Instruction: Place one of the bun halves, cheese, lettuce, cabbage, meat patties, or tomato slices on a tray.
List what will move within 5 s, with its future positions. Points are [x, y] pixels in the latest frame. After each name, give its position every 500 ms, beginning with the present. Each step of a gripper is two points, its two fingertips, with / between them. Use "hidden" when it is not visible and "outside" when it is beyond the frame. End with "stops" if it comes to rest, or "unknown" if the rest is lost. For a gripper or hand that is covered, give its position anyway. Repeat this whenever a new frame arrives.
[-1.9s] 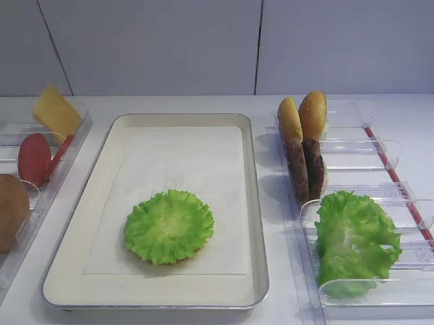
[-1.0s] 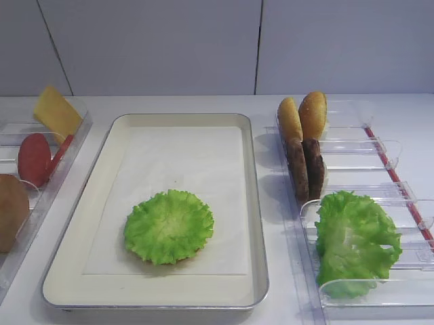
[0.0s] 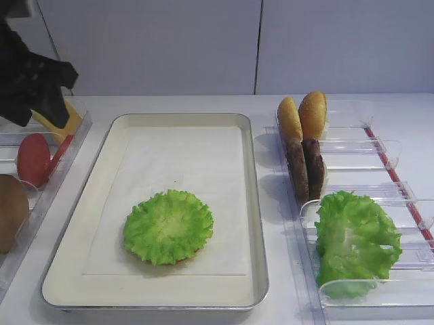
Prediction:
red tomato slice: [58, 158] [58, 158] [56, 158] [55, 134] [68, 126] [119, 162] [146, 184] [173, 205] [173, 210] [173, 219] [171, 223]
robot's left gripper: [34, 119]/[62, 120] [57, 147]/[83, 149] [52, 153]/[69, 155] [51, 143]/[54, 144] [68, 104]/[71, 104] [132, 184]/[135, 183] [167, 194]/[169, 192] [171, 206]/[173, 204] [172, 207]/[174, 205] [167, 221]/[169, 219] [166, 223]/[168, 222]

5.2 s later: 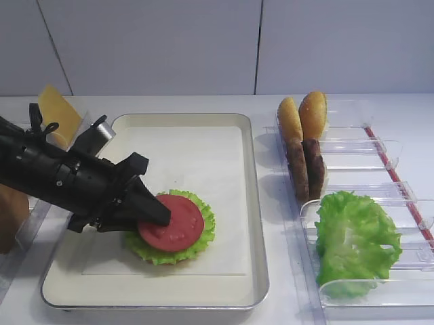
robot's left gripper: [162, 225]/[169, 220] [160, 219]/[175, 207] [148, 215]/[165, 205] [120, 197]/[140, 190] [67, 142]/[92, 141] outside outside outside stops

